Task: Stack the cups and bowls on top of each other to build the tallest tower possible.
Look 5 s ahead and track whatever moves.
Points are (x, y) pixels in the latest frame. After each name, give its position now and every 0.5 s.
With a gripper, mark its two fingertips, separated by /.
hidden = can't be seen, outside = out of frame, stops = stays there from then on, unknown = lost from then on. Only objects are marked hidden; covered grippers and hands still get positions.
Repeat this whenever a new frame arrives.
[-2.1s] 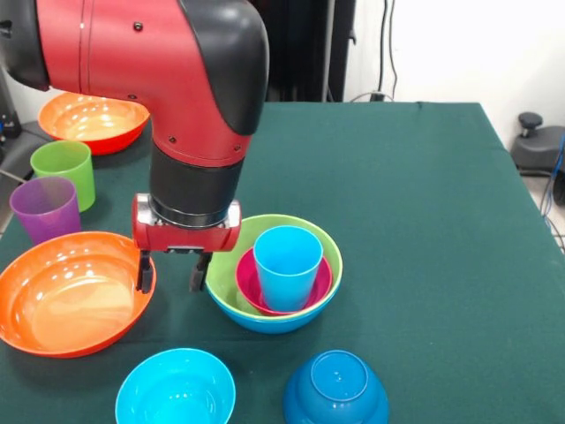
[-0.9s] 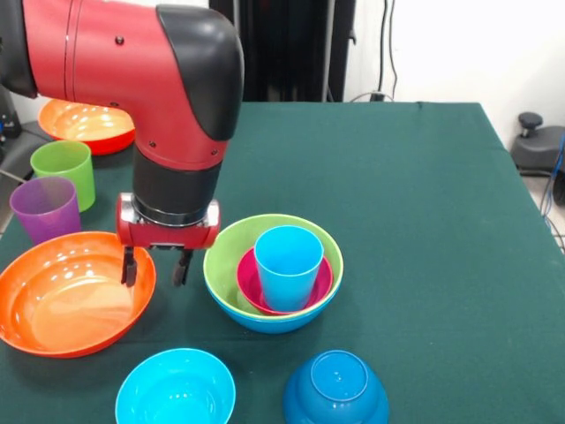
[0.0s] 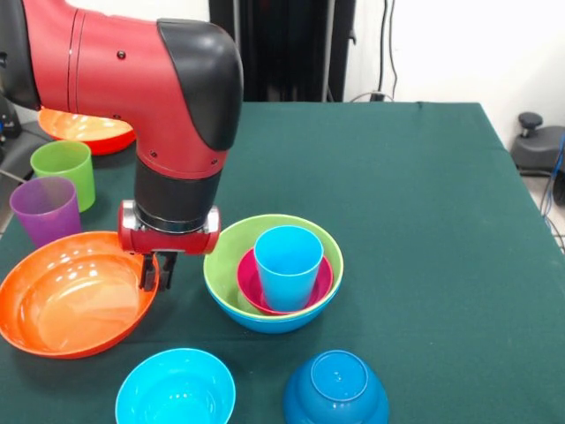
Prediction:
orange bowl: (77, 295) (77, 295) (82, 293) (100, 275) (135, 241) (189, 133) (233, 63) (243, 62) (250, 83) (255, 113) (266, 121)
gripper: (161, 287)/(161, 287) (161, 287)/(161, 287) (165, 280)/(165, 280) (174, 259)/(174, 259) (205, 230)/(205, 230) (271, 108)/(271, 108) (328, 39)/(328, 39) (329, 50)/(329, 50) (327, 88)/(327, 88) (328, 118)/(328, 118) (336, 127)/(336, 127)

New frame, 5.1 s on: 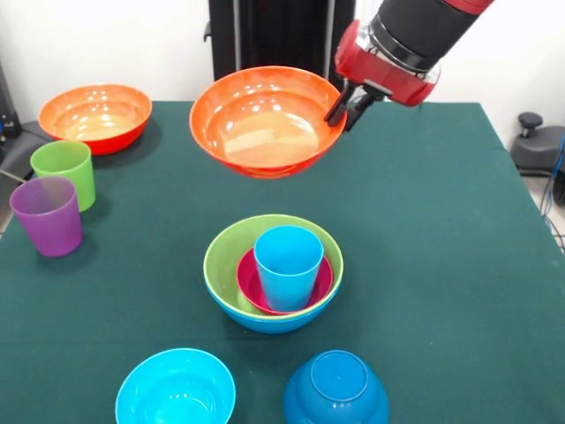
orange bowl: (268, 122) (289, 130) (289, 124) (282, 123) (287, 121) (281, 131) (273, 151) (285, 189) (296, 195) (298, 194) (294, 208)
gripper: (339, 127)/(339, 127) (357, 132)/(357, 132) (350, 126)/(350, 126) (342, 126)/(342, 126) (349, 126)/(349, 126) (345, 141)/(345, 141) (337, 181)/(337, 181) (356, 204)/(356, 204) (369, 206)/(369, 206) (369, 206)/(369, 206) (366, 226)/(366, 226)

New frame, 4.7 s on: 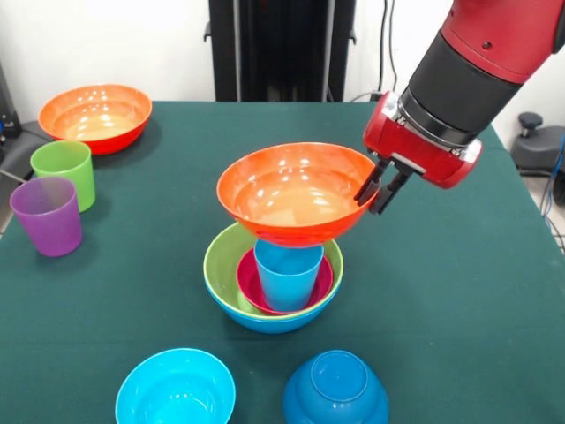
orange bowl: (298, 193) (291, 213) (289, 219) stops
gripper: (369, 208)/(369, 208) (362, 242)/(362, 242) (358, 245)/(358, 245) (360, 244)/(360, 244) (379, 251)/(344, 231) (383, 246)/(347, 225) (403, 222)/(365, 201) (459, 111)/(416, 91) (484, 48)/(439, 33) (477, 47)/(434, 36) (487, 54)/(445, 44)

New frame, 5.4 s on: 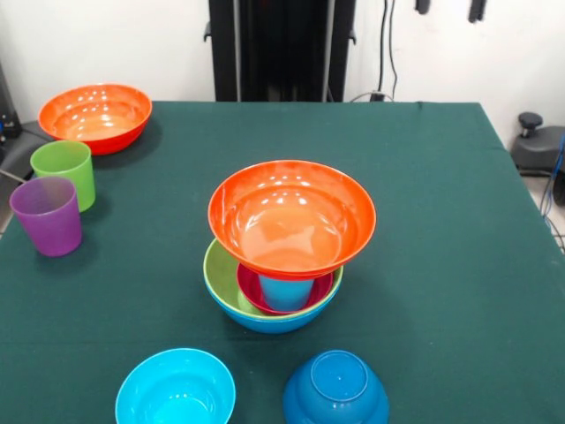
gripper: (467, 17)/(428, 10) (432, 14)/(397, 9) (415, 30)/(380, 27) (345, 24)/(310, 23) (319, 12)/(283, 13) (282, 18)/(245, 19) (185, 43)/(148, 41) (174, 63)/(138, 62) (196, 108)/(159, 109) (168, 128)/(132, 128) (146, 129)/(111, 128)

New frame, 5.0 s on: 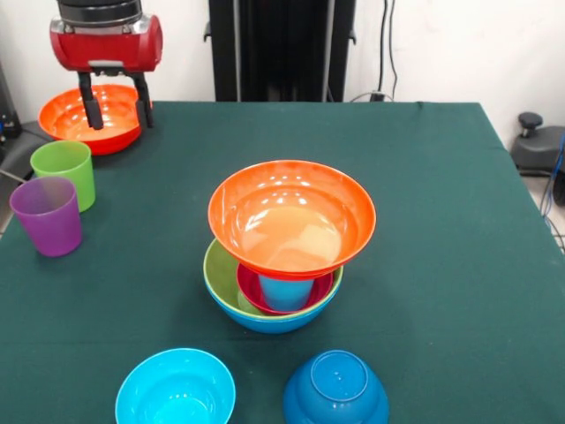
gripper: (146, 129)/(111, 128) (141, 145)/(107, 145) (116, 147)/(83, 146) (101, 144)/(68, 142) (113, 161)/(80, 161) (126, 175)/(93, 175) (122, 176)/(91, 177) (105, 161)/(73, 161) (99, 151)/(67, 150) (113, 160)/(81, 160) (130, 156)/(99, 157)

